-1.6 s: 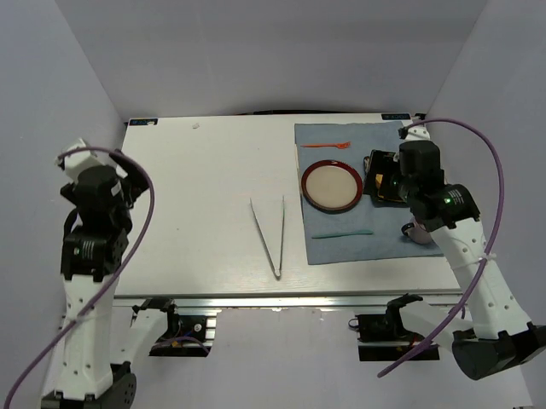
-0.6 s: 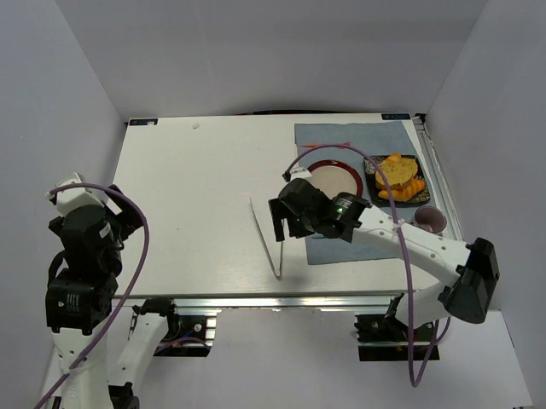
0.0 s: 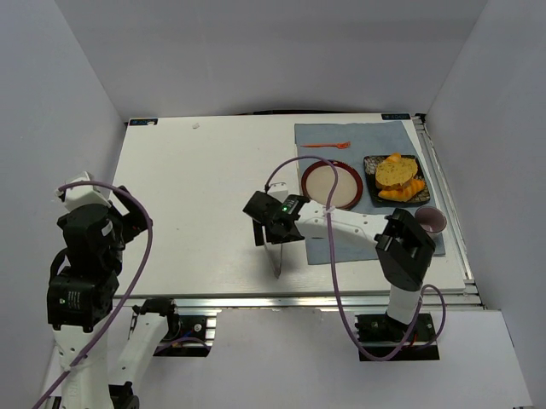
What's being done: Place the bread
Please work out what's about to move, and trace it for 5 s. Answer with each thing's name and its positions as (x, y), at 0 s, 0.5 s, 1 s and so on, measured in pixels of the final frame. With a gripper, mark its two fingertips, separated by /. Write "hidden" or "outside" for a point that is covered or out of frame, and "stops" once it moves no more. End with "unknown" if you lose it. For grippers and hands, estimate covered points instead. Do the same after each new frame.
metal tongs: (270, 235) (270, 235) (269, 236) (269, 236) (276, 236) (296, 207) (329, 184) (384, 174) (417, 174) (420, 182) (419, 184)
robot's left gripper: (105, 223)/(139, 206) (107, 227)/(142, 211) (107, 231)/(142, 215) (107, 231)/(142, 216) (107, 230)/(142, 215) (116, 220)/(149, 206) (124, 209)/(157, 196) (127, 188)/(160, 175) (132, 184)/(164, 172) stops
robot's right gripper: (265, 240)/(291, 237) (262, 246)/(287, 242) (259, 247)/(280, 244) (263, 246)/(278, 245) (270, 248)/(280, 247) (286, 217)/(298, 218) (326, 175)/(336, 178) (398, 160)/(407, 164) (412, 182)/(420, 187) (415, 184)/(427, 190) (414, 189)/(428, 195)

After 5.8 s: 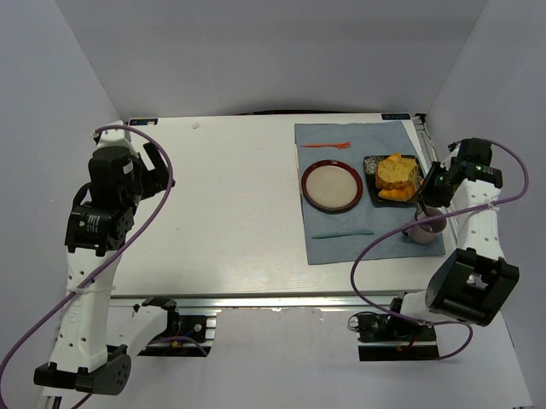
metal tongs: (420, 189) (421, 185) (421, 181) (420, 180) (416, 176) (385, 172) (355, 180) (353, 191) (359, 199) (362, 200) (363, 193)
slice of bread: (397, 172) (398, 169) (398, 167) (398, 166) (393, 163) (360, 155) (330, 166) (325, 178) (331, 184) stops
robot's right gripper: (415, 198)/(418, 200) (418, 189)/(421, 191) (417, 188)/(421, 190) (416, 187)/(419, 189) (413, 186)/(415, 188) (391, 174)/(393, 176) (348, 186)/(350, 188) (348, 200)/(350, 201) (357, 206)/(359, 208) (358, 208)/(362, 210) (358, 201)/(367, 205)

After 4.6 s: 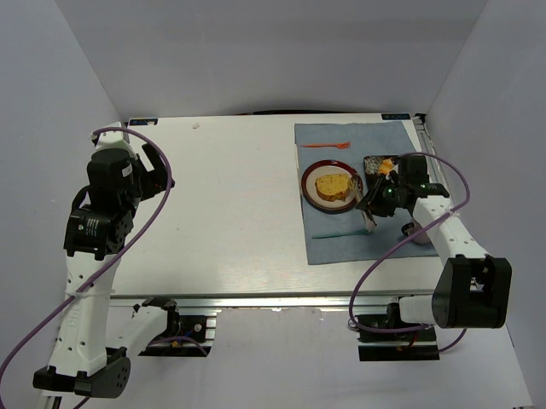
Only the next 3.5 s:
metal tongs: (362, 200) (363, 193) (355, 175) (288, 201) (278, 224) (274, 236) stops
robot's left gripper: (133, 181)/(166, 170) (133, 181)/(166, 170) (134, 181)/(167, 170) (135, 184)/(168, 173) (135, 188)/(168, 177) (134, 193)/(167, 181) (131, 188)/(164, 175) (132, 185)/(163, 169)
robot's right gripper: (358, 207)/(363, 209) (359, 200)/(368, 204) (351, 183)/(360, 186) (276, 215)/(288, 217) (271, 232)/(285, 233) (265, 245)/(284, 246) (256, 212)/(284, 214) (331, 205)/(359, 217)

